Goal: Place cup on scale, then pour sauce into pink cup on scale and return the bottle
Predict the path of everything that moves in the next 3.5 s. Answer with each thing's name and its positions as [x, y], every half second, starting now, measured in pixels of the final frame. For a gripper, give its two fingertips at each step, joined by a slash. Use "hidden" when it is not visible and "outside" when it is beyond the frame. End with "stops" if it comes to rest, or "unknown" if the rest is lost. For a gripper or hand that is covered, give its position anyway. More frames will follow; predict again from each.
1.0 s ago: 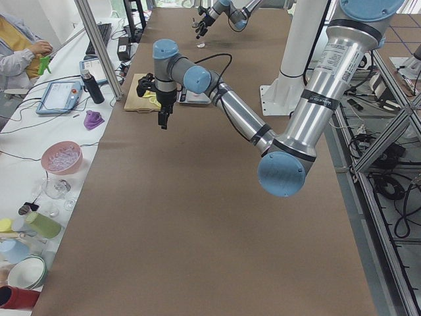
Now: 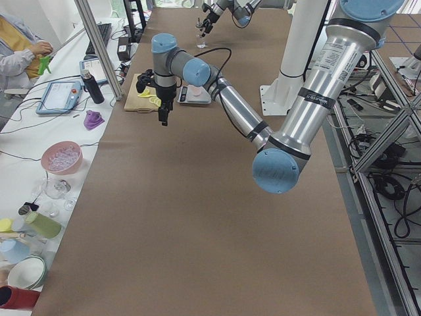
robot's left gripper: [165, 125]/[170, 111] [165, 126]/[170, 112] [163, 132]/[168, 118] [147, 151]/[156, 135] [140, 184]/[151, 165] [148, 216]/[155, 193] [156, 234]/[163, 210] [159, 231]/[166, 207]
robot's right gripper: [202, 36]/[200, 31] [210, 31]/[208, 26] [211, 22]/[209, 18] [205, 15]/[204, 11] [197, 8]/[198, 4] [198, 4]/outside outside [204, 1]/outside

